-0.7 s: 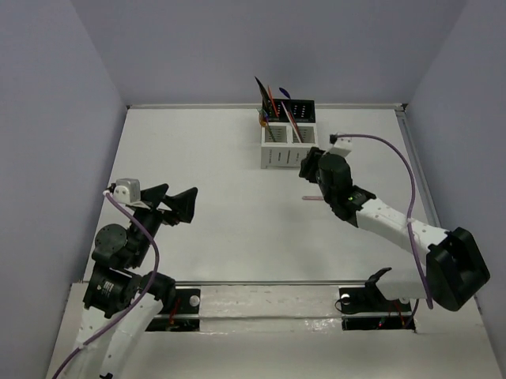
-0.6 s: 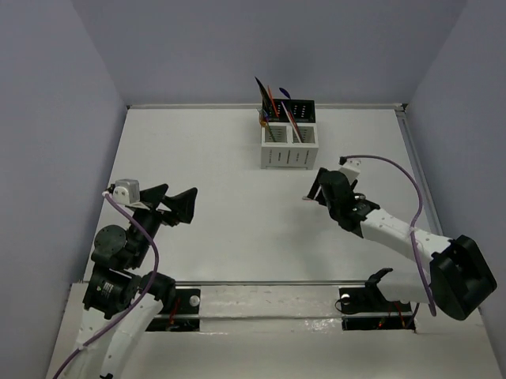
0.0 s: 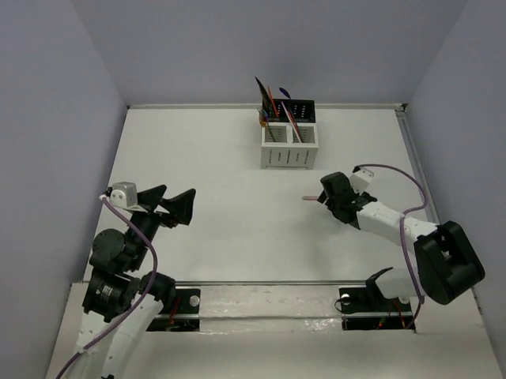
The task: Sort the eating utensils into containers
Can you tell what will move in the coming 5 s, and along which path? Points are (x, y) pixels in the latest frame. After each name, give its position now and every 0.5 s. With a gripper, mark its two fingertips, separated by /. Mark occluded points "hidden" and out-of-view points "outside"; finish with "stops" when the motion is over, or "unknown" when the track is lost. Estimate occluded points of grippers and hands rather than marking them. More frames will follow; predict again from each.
metal spoon with pink handle: (331, 198) (331, 198) (331, 197) (331, 197) (330, 197) (329, 196) (324, 193) (324, 193) (323, 190) (330, 176) (319, 134)
right gripper: (319, 201)/(330, 207) (317, 198)/(328, 205) (316, 194)/(326, 202) (315, 193)/(326, 201) (318, 195)/(326, 202) (321, 196)/(326, 202) (317, 193)/(324, 197) (311, 195)/(325, 198) (318, 195)/(325, 197) (326, 184)/(332, 186) (315, 142)/(321, 143)

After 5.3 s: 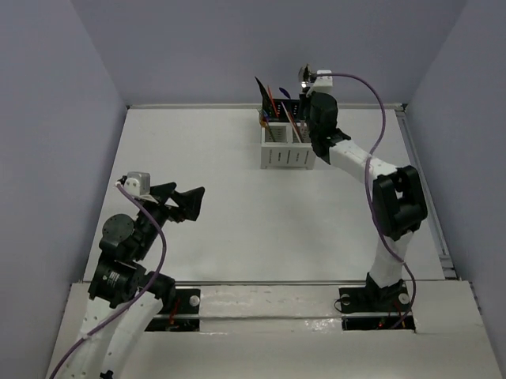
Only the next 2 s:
metal spoon with pink handle: (304, 99) (298, 80) (296, 95) (293, 103) (293, 103)
left gripper: (176, 183)/(204, 188) (178, 182)/(207, 187) (177, 181)/(206, 186) (171, 180)/(200, 186) (163, 180)/(192, 189)
right gripper: (300, 105)/(306, 106) (293, 86)/(299, 87) (288, 92)/(302, 94) (303, 104)/(315, 118) (340, 159)/(345, 189)

